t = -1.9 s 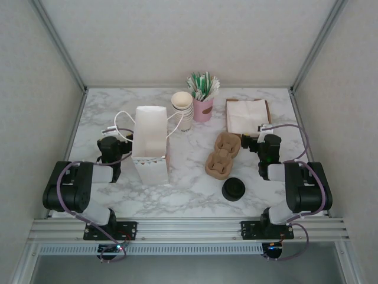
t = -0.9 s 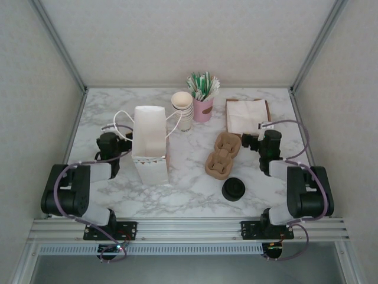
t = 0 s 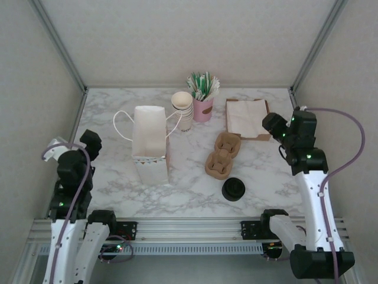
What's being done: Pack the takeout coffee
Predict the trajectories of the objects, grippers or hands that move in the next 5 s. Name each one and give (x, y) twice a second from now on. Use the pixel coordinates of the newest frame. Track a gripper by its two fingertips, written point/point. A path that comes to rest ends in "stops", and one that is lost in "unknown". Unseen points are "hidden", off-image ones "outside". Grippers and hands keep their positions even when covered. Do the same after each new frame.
black paper cup: (182, 104) (182, 104) (182, 104) (182, 104) (182, 104) (181, 102) (181, 93) (199, 87) (206, 128) (194, 150) (193, 156)
robot's left gripper: (72, 150)/(86, 132) (94, 137)/(105, 128) (98, 143)/(106, 137) (99, 144)/(107, 138) (98, 144)/(106, 138) (97, 144)/(105, 138) (96, 144)/(104, 138) (96, 147)/(103, 141) (95, 152)/(101, 145) (94, 156)/(100, 149) (96, 159)/(101, 152)
robot's right gripper: (269, 119)/(281, 128) (225, 107)/(229, 111) (191, 103)/(195, 106) (190, 104)/(195, 107) (189, 102)/(192, 104) (192, 103)/(192, 103) (192, 95)/(192, 95) (211, 85)/(211, 85) (224, 131)/(224, 131) (204, 147)/(204, 147) (203, 152)/(203, 152)

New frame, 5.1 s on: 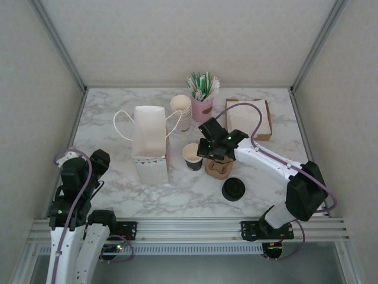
black plastic lid: (234, 188) (234, 188) (234, 188) (234, 188) (234, 188) (233, 188) (232, 187) (234, 186) (233, 178) (205, 159) (191, 152)
robot's left gripper: (96, 159)/(101, 152) (96, 159)/(101, 152) (96, 160)/(102, 153) (95, 161)/(102, 153) (96, 164)/(103, 155) (95, 165)/(103, 155) (95, 166)/(103, 156) stops
robot's right gripper: (203, 152)/(203, 152) (202, 155)/(202, 155) (196, 156)/(205, 158) (218, 155)/(236, 159) (230, 182)/(249, 187) (228, 184)/(246, 189) (227, 186)/(244, 190) (230, 185)/(245, 189) (232, 176)/(248, 180) (197, 155)/(213, 152) (185, 154)/(200, 151)

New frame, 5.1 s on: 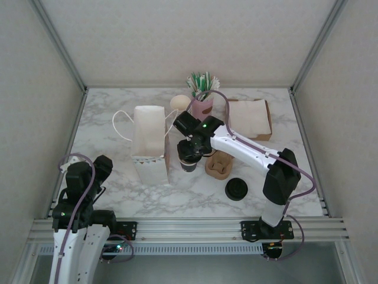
black paper cup: (188, 159) (188, 159) (188, 159) (189, 159) (189, 159) (190, 158) (190, 158) (191, 158) (194, 156) (197, 154) (199, 153)
black plastic lid: (190, 152) (188, 154) (188, 154) (188, 154) (189, 154) (190, 154) (190, 154) (191, 154) (194, 152) (197, 150) (199, 149)
robot's right gripper: (185, 154)/(200, 151) (184, 156)/(198, 152) (183, 157)/(197, 153) (183, 158)/(197, 153) (184, 158)/(197, 154) (186, 159)/(199, 154) (188, 159)/(200, 154) (188, 159)/(200, 154) (188, 157)/(201, 151) (191, 154)/(206, 148) (192, 151)/(209, 146)

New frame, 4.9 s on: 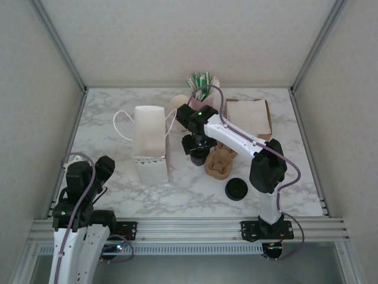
robot's right gripper: (192, 151)/(208, 146) (195, 144)/(212, 141) (224, 146)/(234, 148) (223, 152)/(231, 154) (221, 150)/(230, 153) (220, 151)/(230, 154) stops

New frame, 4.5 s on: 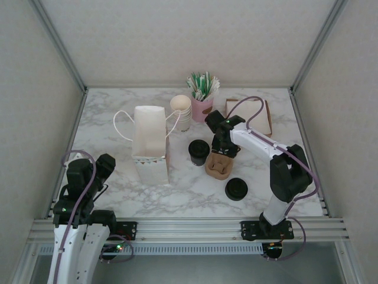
white paper bag: (151, 146) (151, 146) (151, 146) (151, 146) (151, 146) (157, 146) (163, 147) (165, 147) (166, 148) (167, 149) (169, 150)
brown pulp cup carrier: (223, 155) (223, 154) (223, 153) (226, 142) (230, 128) (205, 117) (179, 105) (170, 112) (165, 124) (165, 132) (169, 137)
robot's left gripper: (102, 165)/(108, 157) (102, 165)/(108, 157) (102, 165)/(109, 157) (108, 169)/(115, 161) (119, 174)/(126, 166) (130, 175)/(138, 168) (142, 176)/(152, 170) (145, 174)/(155, 168) (128, 169)/(142, 163) (118, 156)/(135, 148) (111, 148)/(128, 140)
robot's right gripper: (220, 152)/(229, 154) (220, 153)/(227, 155) (220, 152)/(227, 154) (221, 148)/(228, 149) (227, 129)/(235, 130) (209, 102)/(217, 102) (180, 103)/(188, 100) (160, 116)/(166, 112) (156, 126)/(162, 121) (164, 133)/(170, 128) (167, 136)/(172, 132)

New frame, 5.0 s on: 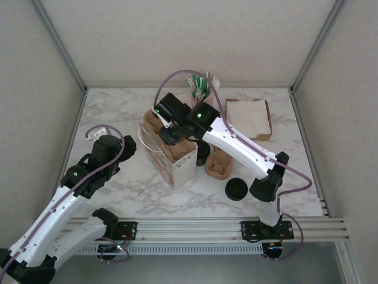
brown pulp cup carrier: (169, 137) (169, 139) (169, 141) (169, 143) (168, 144) (167, 147) (166, 150) (165, 152) stops
robot's left gripper: (111, 148)/(128, 140) (110, 145)/(128, 135) (111, 140)/(129, 130) (112, 140)/(130, 130) (111, 140)/(129, 130) (110, 140)/(128, 130) (109, 140)/(127, 130) stops
robot's right gripper: (167, 136)/(172, 132) (168, 140)/(173, 135) (168, 144)/(173, 140) (166, 148)/(171, 144) (167, 151)/(173, 147) (168, 156)/(173, 152) (168, 162)/(173, 158) (169, 167)/(175, 163) (169, 168)/(176, 163) (158, 156)/(171, 148) (151, 137)/(169, 128)

